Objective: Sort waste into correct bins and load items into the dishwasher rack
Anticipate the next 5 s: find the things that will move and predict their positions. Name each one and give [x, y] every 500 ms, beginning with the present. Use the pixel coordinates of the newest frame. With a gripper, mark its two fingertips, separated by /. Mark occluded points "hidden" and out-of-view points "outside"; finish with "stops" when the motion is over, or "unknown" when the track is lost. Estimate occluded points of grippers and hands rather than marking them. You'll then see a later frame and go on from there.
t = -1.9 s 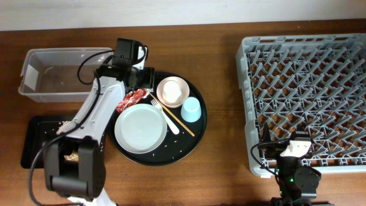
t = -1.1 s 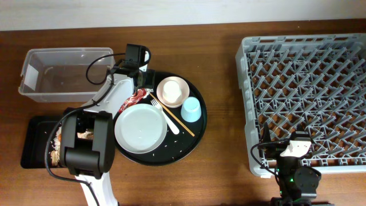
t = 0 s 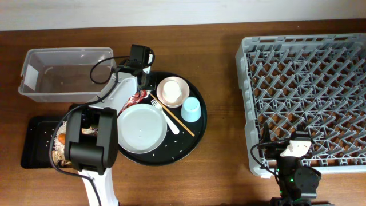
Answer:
crumpled white napkin: [144, 89] [143, 81] [140, 76] hidden hidden hidden [90, 82] stops
red snack wrapper: [133, 100] [134, 93] [138, 95] stops
robot's left gripper: [145, 80]/[146, 81] [142, 65]/[142, 65] [139, 62]/[139, 62] [97, 56]/[99, 55] [63, 70]/[86, 54] [116, 59]/[139, 51] [130, 68]/[152, 73] [133, 80]/[147, 89] [133, 86]/[147, 94] [133, 88]/[146, 96] [139, 91]/[142, 93]

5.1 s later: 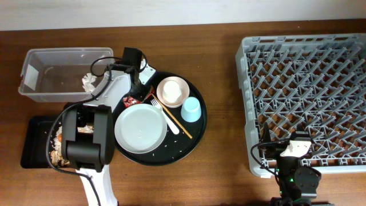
red snack wrapper: [138, 97] [142, 85] [90, 56] [75, 77] [70, 85] stops
robot's left gripper: [140, 92]/[141, 93] [141, 79]/[141, 79] [83, 52]/[83, 52] [49, 82]/[65, 59] [62, 89]/[81, 65] [52, 143]/[66, 110] [43, 164]/[46, 129] stops
robot's right gripper: [267, 123]/[297, 125] [267, 123]/[297, 125] [267, 123]/[297, 125] [267, 123]/[297, 125] [267, 124]/[297, 125] [267, 124]/[297, 125] [267, 123]/[297, 124] [240, 148]/[247, 131] [244, 127]/[261, 117] [185, 117]/[214, 104] [150, 144]/[175, 135]

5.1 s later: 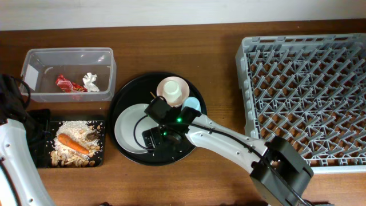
pale grey plate: [141, 128] [141, 128] [141, 128] [142, 131] [142, 133] [143, 135] [144, 135] [144, 131] [176, 102] [238, 67] [276, 61]
light blue cup: [191, 109] [191, 109] [191, 109] [191, 108] [191, 106] [190, 105] [190, 105] [189, 104] stops
robot's right gripper: [146, 146]/[171, 138] [146, 142]/[171, 142] [153, 142]/[171, 144] [157, 142]/[168, 143] [166, 142]/[169, 142] [167, 142]/[171, 142] [169, 142]/[169, 142] [170, 137]/[171, 137] [187, 109]/[187, 109] [303, 76]/[304, 76] [343, 62]/[343, 62]

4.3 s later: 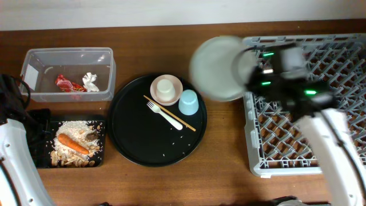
pale grey plate: [223, 69] [261, 63] [298, 58] [309, 58] [305, 59] stops
light blue cup: [189, 102] [189, 102] [189, 102] [189, 102] [189, 102] [189, 102] [189, 102] [189, 102] [189, 102] [214, 82] [317, 72]
robot's right gripper: [260, 79]/[260, 79] [333, 66]/[333, 66] [345, 61]/[345, 61] [320, 55]/[325, 55] [260, 50]/[292, 49] [182, 87]/[209, 80] [180, 103]/[204, 96] [180, 100]/[200, 95] [184, 100]/[197, 96] [211, 74]/[226, 73] [340, 49]/[356, 58]

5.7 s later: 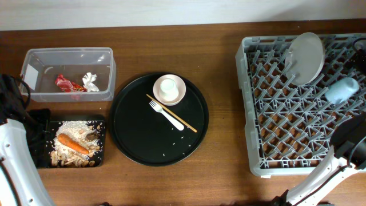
white cup: [169, 89] [169, 89] [169, 89] [169, 89] [169, 89] [169, 89] [169, 89] [216, 60] [351, 77] [346, 109] [341, 118]
robot's right gripper: [344, 70]/outside [300, 40]/[323, 56] [167, 76]/[191, 68] [154, 88]/[178, 79] [155, 89]/[177, 81] [159, 88]/[175, 83] [162, 87]/[174, 83] [216, 50]/[233, 49] [354, 63]/outside [347, 92]/[365, 110] [332, 84]/[353, 104]

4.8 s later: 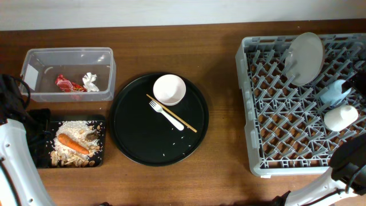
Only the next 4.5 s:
pink bowl: [169, 90] [169, 90] [169, 90] [169, 90] [169, 90] [186, 88] [226, 84] [267, 79] [291, 92] [295, 107]
robot's right gripper: [343, 92]/[363, 113] [268, 67]/[292, 78] [165, 93]/[191, 85] [147, 104]/[169, 92] [152, 104]/[167, 95] [158, 100]/[161, 99] [163, 93]/[164, 93] [247, 67]/[247, 67] [288, 77]/[288, 77] [297, 95]/[297, 95]

